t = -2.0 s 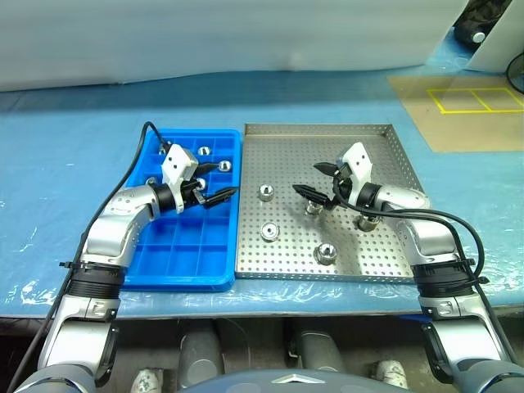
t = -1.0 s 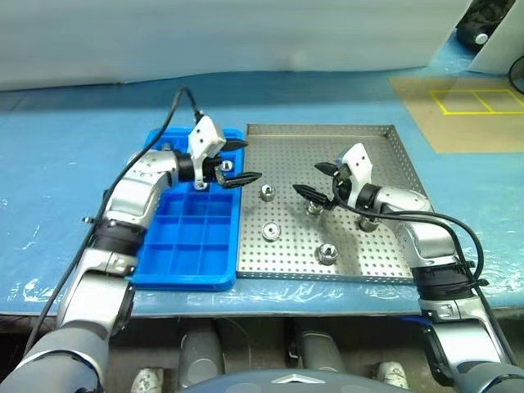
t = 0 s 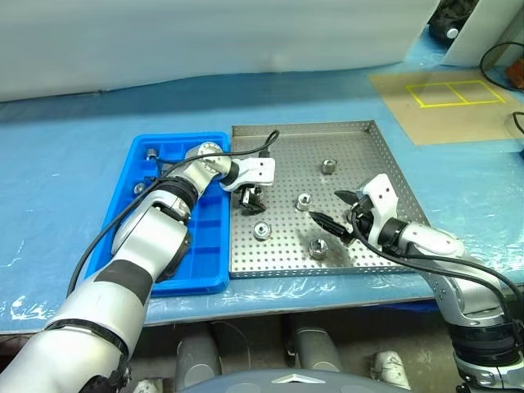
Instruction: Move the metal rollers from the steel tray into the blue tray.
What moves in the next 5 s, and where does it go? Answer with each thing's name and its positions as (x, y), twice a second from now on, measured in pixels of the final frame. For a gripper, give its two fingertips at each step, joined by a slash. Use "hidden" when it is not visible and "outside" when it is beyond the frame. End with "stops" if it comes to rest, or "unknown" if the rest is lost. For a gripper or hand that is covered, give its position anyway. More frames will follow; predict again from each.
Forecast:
metal roller: (255, 194) (251, 194) (246, 194) (240, 192) (240, 192) (242, 192) (245, 192) (248, 192) hidden hidden hidden
left gripper: (260, 183)/(264, 210) (255, 185)/(256, 210) (250, 189)/(251, 205) (248, 188)/(248, 202) (258, 182)/(255, 194) (271, 175)/(268, 191) (278, 178)/(271, 203) (286, 180)/(275, 215) (284, 197)/(273, 233) (278, 205)/(266, 241) (272, 213)/(259, 248)
right gripper: (334, 192)/(309, 213) (335, 189)/(309, 209) (335, 187)/(309, 206) (336, 184)/(308, 202) (332, 183)/(306, 201) (328, 180)/(301, 199) (336, 176)/(310, 196) (344, 173)/(318, 193) (352, 172)/(325, 192) (348, 178)/(322, 201) (345, 185)/(320, 209)

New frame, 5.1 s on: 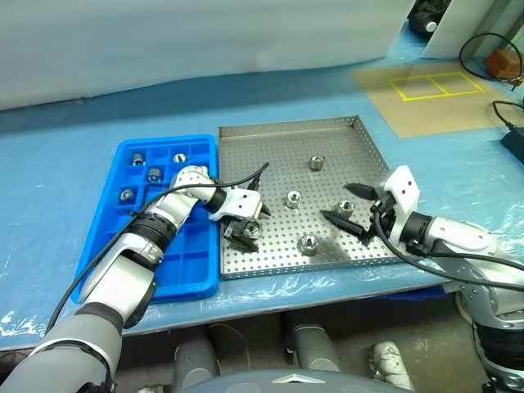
metal roller: (252, 230) (253, 226) (254, 222) (261, 222) (269, 223) (272, 223) (271, 223) (271, 223) (273, 216) (261, 195) (223, 182)
metal roller: (293, 200) (293, 200) (294, 200) (298, 201) (304, 202) (306, 202) (304, 202) (303, 201) (304, 201) (304, 201) (312, 203)
metal roller: (308, 245) (308, 245) (309, 245) (313, 247) (318, 249) (320, 249) (319, 248) (318, 248) (318, 248) (318, 248) (325, 251)
left gripper: (271, 214)/(258, 250) (270, 215)/(260, 243) (269, 216)/(262, 236) (269, 210)/(263, 230) (270, 202)/(266, 221) (274, 200)/(269, 224) (281, 206)/(276, 235) (283, 211)/(278, 237) (283, 209)/(279, 227) (270, 186)/(269, 205) (231, 171)/(234, 189)
right gripper: (344, 186)/(319, 211) (328, 200)/(312, 234) (323, 205)/(309, 242) (320, 201)/(306, 236) (317, 195)/(303, 231) (316, 194)/(303, 228) (319, 194)/(304, 228) (320, 193)/(304, 226) (318, 191)/(302, 223) (309, 177)/(294, 211) (270, 167)/(263, 205)

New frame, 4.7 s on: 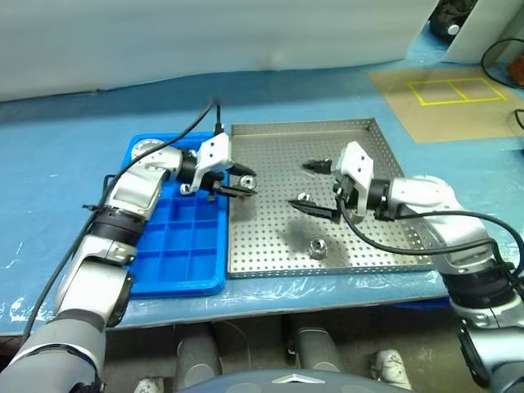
metal roller: (243, 191) (256, 188) hidden hidden hidden (263, 188) (247, 190) hidden hidden hidden hidden
metal roller: (247, 183) (206, 181) (142, 204) (148, 215) (151, 222) hidden (123, 242) (122, 244) (121, 244) (119, 245) (117, 247)
metal roller: (304, 201) (318, 204) hidden hidden (329, 208) (323, 207) (306, 203) (301, 201) stops
metal roller: (318, 248) (329, 253) (341, 260) (341, 260) (340, 259) (334, 255) (320, 249) (316, 247) stops
left gripper: (256, 174)/(256, 192) (214, 170)/(219, 188) (147, 193)/(156, 209) (152, 195)/(168, 219) (175, 166)/(195, 195) (236, 129)/(252, 159) (293, 162)/(301, 192) (306, 178)/(312, 207) (307, 188)/(313, 215) (304, 194)/(309, 216) (302, 194)/(306, 212)
right gripper: (301, 165)/(288, 201) (250, 168)/(246, 208) (214, 168)/(218, 208) (215, 169)/(219, 209) (225, 165)/(226, 204) (267, 150)/(257, 187) (313, 157)/(291, 188) (327, 160)/(303, 191) (331, 160)/(306, 190) stops

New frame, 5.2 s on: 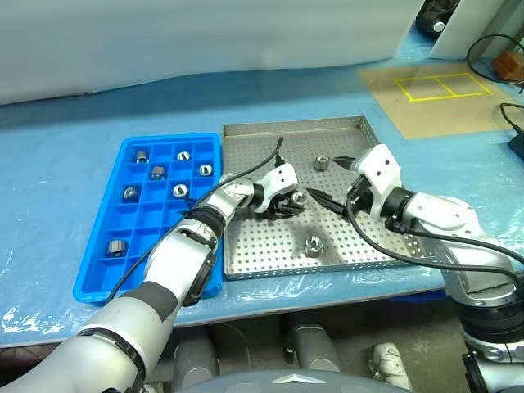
metal roller: hidden (236, 191) (258, 188) hidden hidden hidden hidden hidden (267, 187) hidden hidden
metal roller: (117, 247) (115, 249) (138, 231) (150, 223) (154, 220) (153, 222) (152, 222) (150, 223) (149, 223) (128, 237) (119, 246)
metal roller: (298, 199) (278, 151) (201, 169) (166, 205) (170, 207) (183, 192) (186, 193) (182, 199) (182, 198) (159, 206) (150, 215)
metal roller: (314, 246) (311, 246) (331, 253) (340, 258) (344, 260) (343, 259) (340, 257) (339, 256) (337, 255) (321, 249) (313, 246)
left gripper: (301, 192)/(306, 209) (282, 143)/(288, 160) (204, 160)/(210, 180) (170, 196)/(178, 214) (173, 199)/(182, 215) (182, 185)/(194, 199) (185, 179)/(199, 195) (193, 158)/(211, 176) (215, 112)/(233, 131) (299, 173)/(300, 199) (310, 220)/(300, 248)
right gripper: (332, 159)/(306, 189) (312, 152)/(289, 183) (245, 151)/(239, 189) (214, 166)/(216, 206) (213, 171)/(216, 210) (220, 171)/(223, 209) (225, 169)/(224, 208) (232, 165)/(228, 203) (243, 158)/(237, 195) (314, 164)/(295, 195) (349, 188)/(323, 216)

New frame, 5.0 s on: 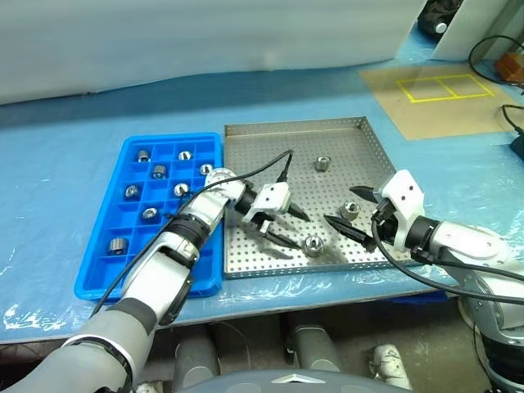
metal roller: hidden hidden (236, 191) (236, 191) hidden hidden hidden (270, 188) stops
metal roller: (119, 246) (118, 247) (117, 249) (116, 250) (117, 252) (115, 255) (134, 239) (152, 223) (154, 223) stops
metal roller: (150, 215) (149, 216) (148, 217) (148, 218) (148, 220) (147, 222) (166, 211) (184, 201) (186, 199) stops
metal roller: (313, 246) (312, 245) (311, 245) (309, 238) (303, 219) (297, 193) (224, 212) (151, 232) (153, 241) (163, 244) (171, 250)
left gripper: (310, 220)/(300, 248) (319, 228)/(308, 254) (327, 236)/(315, 260) (327, 234)/(320, 254) (321, 214)/(318, 233) (316, 185)/(316, 205) (243, 200)/(248, 220) (169, 215)/(180, 235) (168, 224)/(180, 243) (175, 227)/(188, 246) (181, 169)/(200, 195)
right gripper: (349, 188)/(323, 216) (350, 191)/(324, 219) (352, 194)/(325, 222) (350, 200)/(326, 229) (345, 214)/(326, 248) (336, 221)/(322, 258) (293, 212)/(287, 248) (251, 202)/(252, 238) (247, 201)/(250, 239) (249, 201)/(252, 238) (250, 196)/(253, 233)

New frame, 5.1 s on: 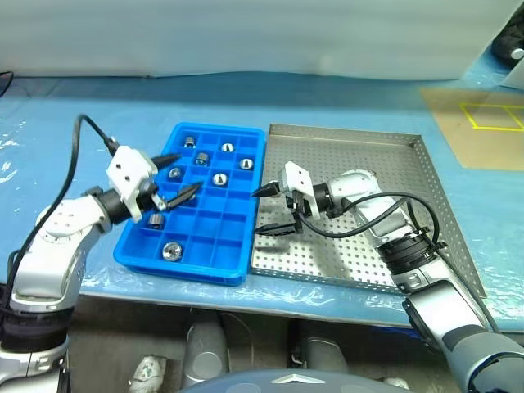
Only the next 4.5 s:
metal roller: (273, 188) (260, 188) (255, 188) (253, 188) (254, 185) (253, 175) (238, 185) (223, 195) (220, 202) (220, 207)
metal roller: (156, 221) (143, 228) (137, 233) (133, 233) (133, 233) (133, 233) (137, 230) stops
metal roller: (188, 198) (174, 202) (168, 204) hidden hidden hidden hidden (174, 202) stops
metal roller: (172, 251) (160, 259) (153, 262) (152, 262) (151, 262) (151, 264) (154, 261) (157, 259) stops
left gripper: (182, 155)/(203, 182) (237, 157)/(248, 184) (236, 160)/(248, 188) (229, 172)/(237, 202) (224, 174)/(233, 203) (214, 170)/(227, 199) (196, 170)/(212, 198) (178, 170)/(196, 197) (179, 169)/(196, 196) (218, 162)/(231, 190)
right gripper: (251, 194)/(253, 232) (278, 166)/(266, 197) (264, 172)/(248, 196) (260, 176)/(241, 196) (261, 175)/(243, 192) (258, 167)/(243, 183) (240, 177)/(231, 194) (221, 186)/(218, 206) (214, 184)/(212, 208) (265, 147)/(252, 170)

